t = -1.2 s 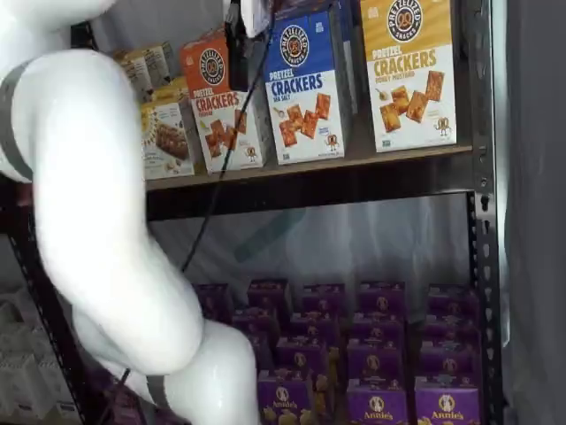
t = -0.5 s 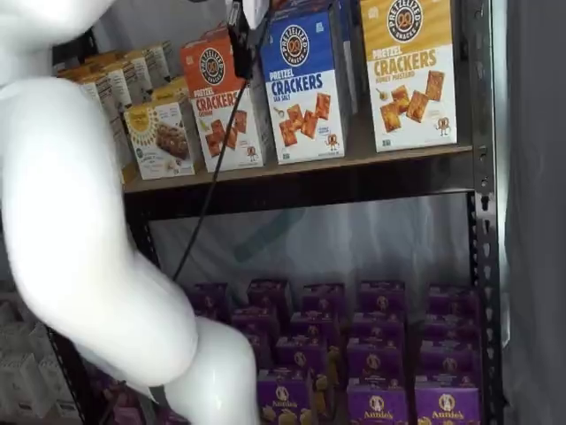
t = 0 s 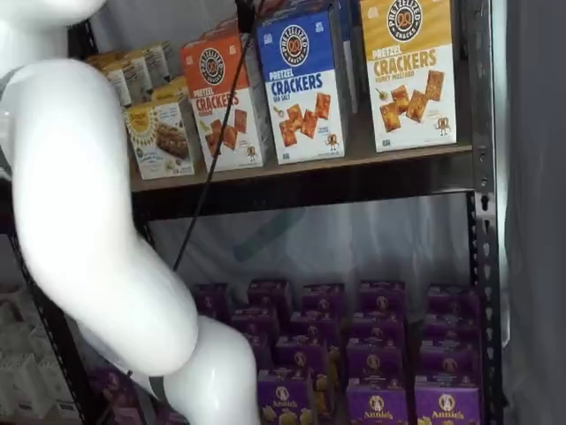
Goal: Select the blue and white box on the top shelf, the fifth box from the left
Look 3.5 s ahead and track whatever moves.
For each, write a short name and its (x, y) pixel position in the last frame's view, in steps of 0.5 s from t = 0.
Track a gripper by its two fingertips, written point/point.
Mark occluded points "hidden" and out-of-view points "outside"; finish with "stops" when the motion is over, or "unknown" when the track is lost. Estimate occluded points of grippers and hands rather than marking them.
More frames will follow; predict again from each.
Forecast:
robot gripper: (245, 32)/(255, 35) (264, 27)/(272, 34) (275, 37)/(282, 45) (283, 46)/(290, 54) (288, 55)/(294, 62) (288, 60)/(295, 67) stops

